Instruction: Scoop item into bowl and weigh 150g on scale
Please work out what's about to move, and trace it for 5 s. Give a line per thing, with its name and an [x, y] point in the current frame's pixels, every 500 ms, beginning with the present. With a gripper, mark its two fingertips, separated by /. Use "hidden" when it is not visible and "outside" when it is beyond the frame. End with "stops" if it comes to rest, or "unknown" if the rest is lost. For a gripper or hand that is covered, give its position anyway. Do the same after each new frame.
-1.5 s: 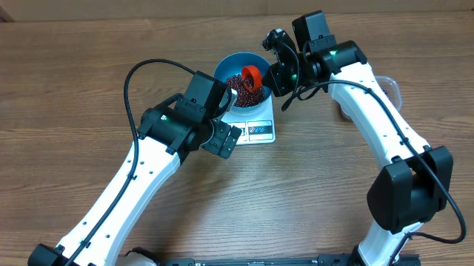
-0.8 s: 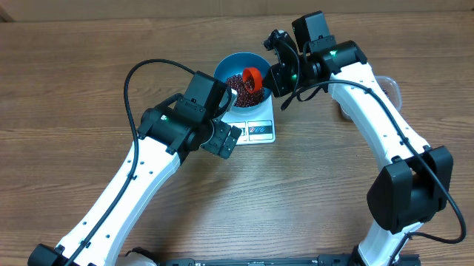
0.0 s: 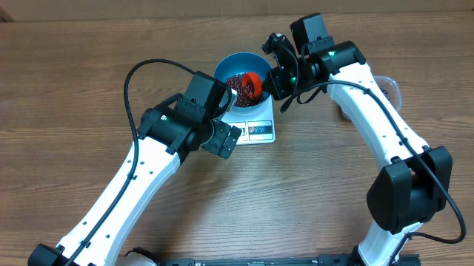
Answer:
red scoop with blue handle: [258, 84] [264, 76] [308, 66] [346, 69] [365, 79] [384, 90] [386, 92] [384, 92] [375, 96] [365, 97] [363, 106]
robot's right gripper: [267, 86]/[267, 86] [265, 83]/[265, 83] [326, 66]/[326, 66] [385, 79]/[385, 79] [397, 89]/[397, 89] [393, 91]/[393, 91] [393, 92]/[393, 92] [388, 88]/[388, 88] [373, 93]/[373, 93] [359, 92]/[385, 103] [360, 105]/[387, 115]

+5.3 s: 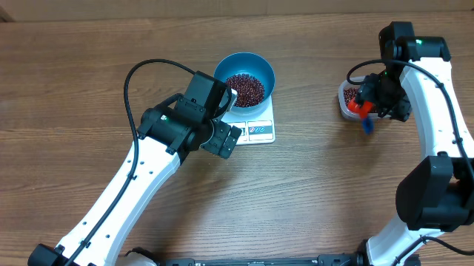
robot's right gripper: [364, 106]/[391, 117] [367, 106]/[397, 118] [322, 103]/[352, 105] [284, 118]/[318, 108] [284, 119]/[318, 108] [285, 116]/[319, 105] [285, 100]/[319, 86] [298, 142]/[333, 123] [303, 178]/[336, 157] [302, 169]/[337, 148] [305, 166]/[340, 147]

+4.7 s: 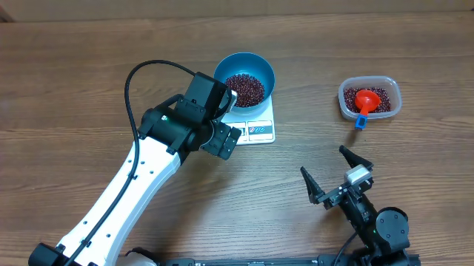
robot's left gripper: [195, 121]/[230, 139] [195, 121]/[230, 139] [195, 121]/[230, 139] [195, 121]/[230, 139] [195, 121]/[230, 139] [195, 121]/[230, 139] [198, 126]/[233, 145] [163, 150]/[205, 169] [170, 165]/[205, 178] [179, 160]/[211, 173] [178, 158]/[210, 172]

